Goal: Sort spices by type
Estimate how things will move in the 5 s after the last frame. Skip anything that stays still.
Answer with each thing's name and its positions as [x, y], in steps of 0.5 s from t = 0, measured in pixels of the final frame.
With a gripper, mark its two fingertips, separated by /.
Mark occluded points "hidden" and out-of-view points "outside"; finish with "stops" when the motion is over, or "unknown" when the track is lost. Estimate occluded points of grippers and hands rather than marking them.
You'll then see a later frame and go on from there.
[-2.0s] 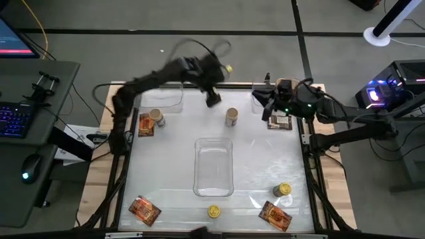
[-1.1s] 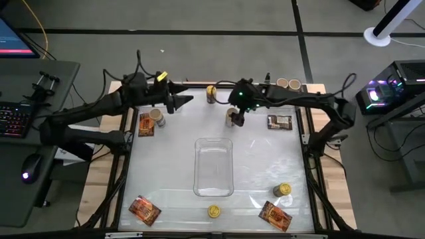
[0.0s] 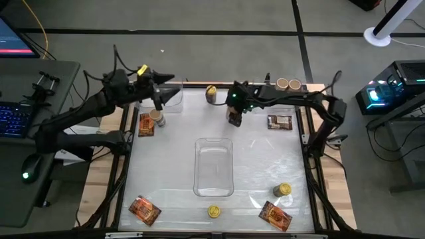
tan-lidded spice jar: [232, 114] [260, 91] [267, 87] stops
tan-lidded spice jar: [157, 118] [157, 118] [157, 118] [157, 118] [157, 118] [157, 118] [158, 117] [158, 117] [159, 117] [175, 118] [198, 119]
robot's left gripper: [174, 76]/[180, 88] [176, 72]/[182, 84] [177, 73]/[183, 83] [177, 73]/[184, 84] [177, 73]/[184, 84] [178, 76]/[182, 88] [162, 96]/[171, 102] [157, 108]/[157, 108] [154, 112]/[154, 112] [161, 113]/[161, 113] [189, 121]/[189, 121]
robot's right gripper: [229, 116]/[233, 106] [259, 89]/[269, 83] [264, 85]/[274, 83] [263, 84]/[274, 83] [263, 83]/[276, 81] [263, 73]/[276, 73] [230, 78]/[241, 75] [246, 81]/[250, 78] [257, 87]/[257, 87] stops

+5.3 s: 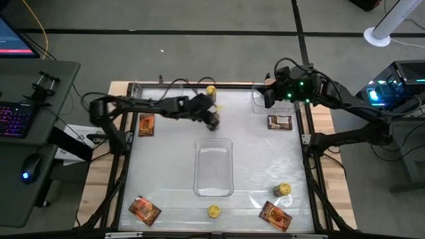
tan-lidded spice jar: [213, 120] [226, 122] [234, 123] [234, 123] [234, 123] [234, 122] [247, 112] [274, 94] [285, 94] [292, 95] [290, 97]
robot's left gripper: [213, 118]/[213, 118] [238, 109]/[238, 109] [201, 79]/[201, 79] [169, 85]/[169, 85] [168, 84]/[168, 84] [168, 84]/[168, 84] [168, 83]/[168, 83] [170, 79]/[170, 79] [172, 82]/[172, 82] stops
robot's right gripper: [257, 89]/[257, 89] [254, 85]/[254, 85] [233, 100]/[238, 95] [229, 118]/[237, 105] [230, 123]/[238, 111] [231, 126]/[239, 114] [238, 114]/[244, 105] [280, 92]/[292, 89] [286, 93]/[297, 93] stops

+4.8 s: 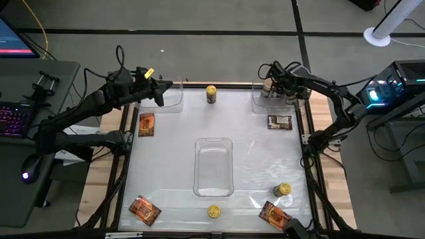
robot's left gripper: [172, 82]/[172, 82] [172, 82]/[172, 82] [172, 82]/[172, 82] [172, 82]/[172, 82] [171, 80]/[171, 80] [170, 85]/[170, 85] [172, 86]/[172, 86] [171, 90]/[171, 90] stops
robot's right gripper: [286, 92]/[297, 95] [285, 90]/[299, 94] [275, 90]/[285, 90] [284, 99]/[284, 99] [284, 97]/[284, 97] [250, 78]/[251, 78] [213, 89]/[223, 83] [206, 82]/[219, 77] [205, 89]/[217, 83] [205, 92]/[216, 88] [210, 91]/[217, 87]

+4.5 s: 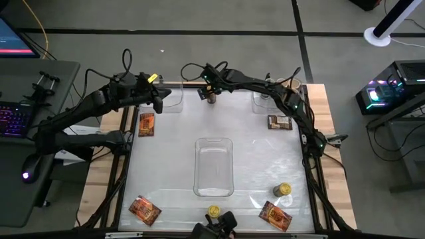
yellow-lidded spice jar: [211, 94] [214, 99] [216, 104] hidden hidden hidden hidden [213, 154] [208, 158] hidden hidden
clear plastic container: [214, 167] [214, 167] [214, 167] [214, 167] [214, 167] [214, 167] [214, 167] [214, 167] [214, 163] [214, 155] [214, 147]
robot's left gripper: [171, 91]/[171, 91] [171, 91]/[171, 91] [169, 98]/[169, 98] [185, 131]/[185, 131] [180, 133]/[180, 133] stops
robot's right gripper: [205, 92]/[216, 88] [210, 91]/[217, 87] [212, 105]/[218, 97] [219, 158]/[222, 147] [219, 153]/[223, 144] [218, 149]/[223, 141] [218, 150]/[224, 139] [215, 148]/[221, 137] [210, 162]/[210, 149] [205, 164]/[204, 151] [209, 165]/[207, 153]

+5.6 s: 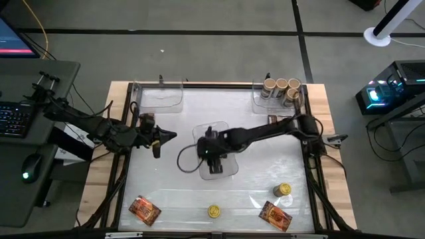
yellow-lidded spice jar: hidden [210, 131] [206, 131] [204, 135] [206, 137] [208, 140] [208, 141] [207, 141] hidden hidden hidden
robot's right gripper: [205, 159]/[205, 150] [205, 127]/[209, 121] [197, 131]/[202, 125] [199, 134]/[204, 129] [200, 140]/[205, 133] [203, 142]/[209, 132] [204, 138]/[209, 128] [201, 139]/[201, 137] [198, 146]/[198, 146] [203, 144]/[203, 144] [210, 136]/[210, 136]

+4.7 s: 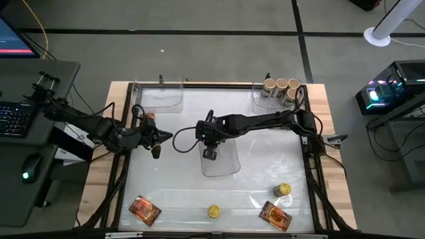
yellow-lidded spice jar: hidden hidden hidden [222, 130] [222, 130] [222, 132] [219, 138] [217, 144] stops
clear plastic container: [218, 148] [218, 148] [218, 148] [218, 148] [218, 148] [217, 150] [214, 156] [211, 162] stops
robot's right gripper: [205, 141]/[205, 141] [212, 133]/[212, 133] [214, 127]/[214, 127] [210, 120]/[210, 120] [219, 106]/[219, 106] [223, 120]/[223, 120] [227, 127]/[227, 127] [227, 138]/[227, 138] [247, 141]/[247, 141] [264, 173]/[264, 173] [283, 192]/[283, 192]

